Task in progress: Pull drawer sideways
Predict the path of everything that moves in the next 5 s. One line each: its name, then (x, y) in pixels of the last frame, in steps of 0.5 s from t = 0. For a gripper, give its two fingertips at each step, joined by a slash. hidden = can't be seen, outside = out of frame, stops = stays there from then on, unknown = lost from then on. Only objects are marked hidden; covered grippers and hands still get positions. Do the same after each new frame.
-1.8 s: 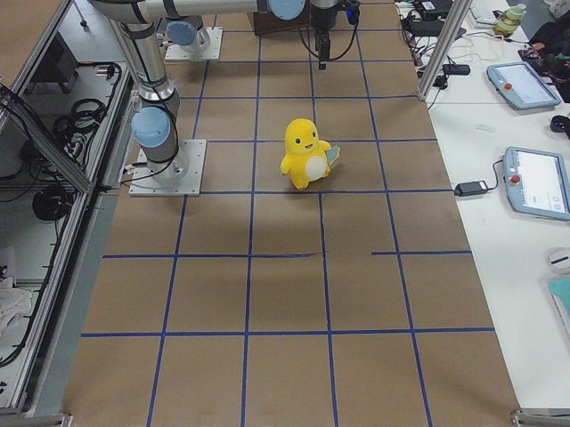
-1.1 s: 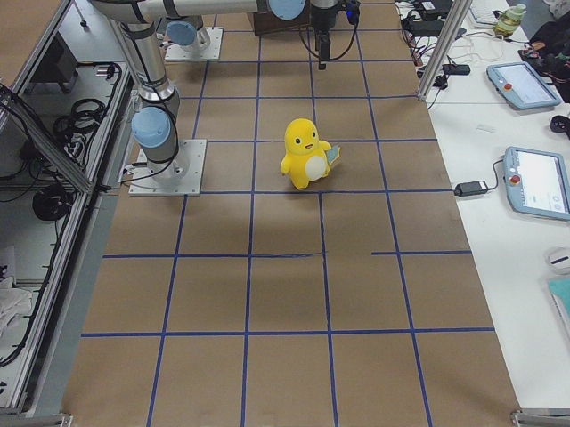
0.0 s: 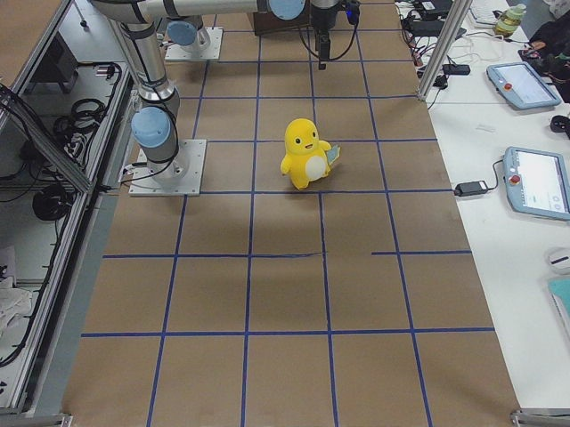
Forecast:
robot's left gripper: outside outside outside outside/(310, 9) outside/(311, 13) outside/(309, 13) outside/(305, 11) outside/(303, 8) outside/(298, 9) stops

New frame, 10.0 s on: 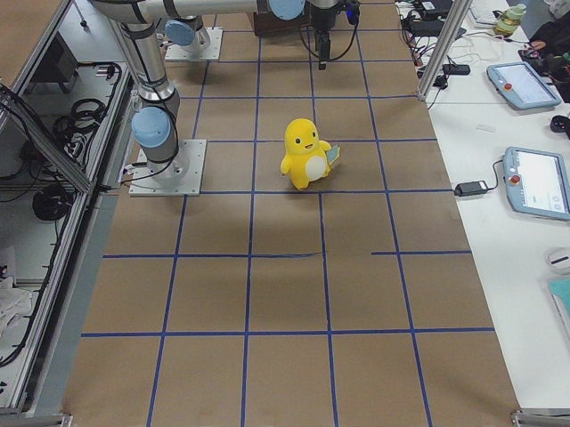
robot's left gripper: outside/(294, 2) (294, 1)/(295, 5) (295, 3)/(296, 7) (295, 5)/(296, 9) (296, 6)/(297, 10) (296, 8)/(297, 12) (297, 11)/(298, 15) (298, 13)/(299, 17) (298, 13)/(299, 18) (298, 4)/(303, 22) outside/(313, 11)

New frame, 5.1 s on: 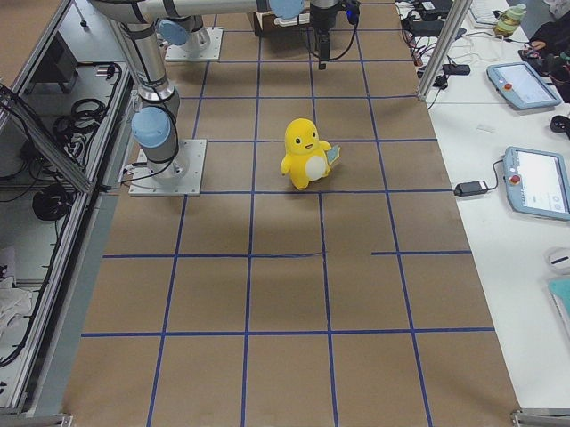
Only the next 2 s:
robot's left gripper: outside/(315, 8) outside outside outside outside

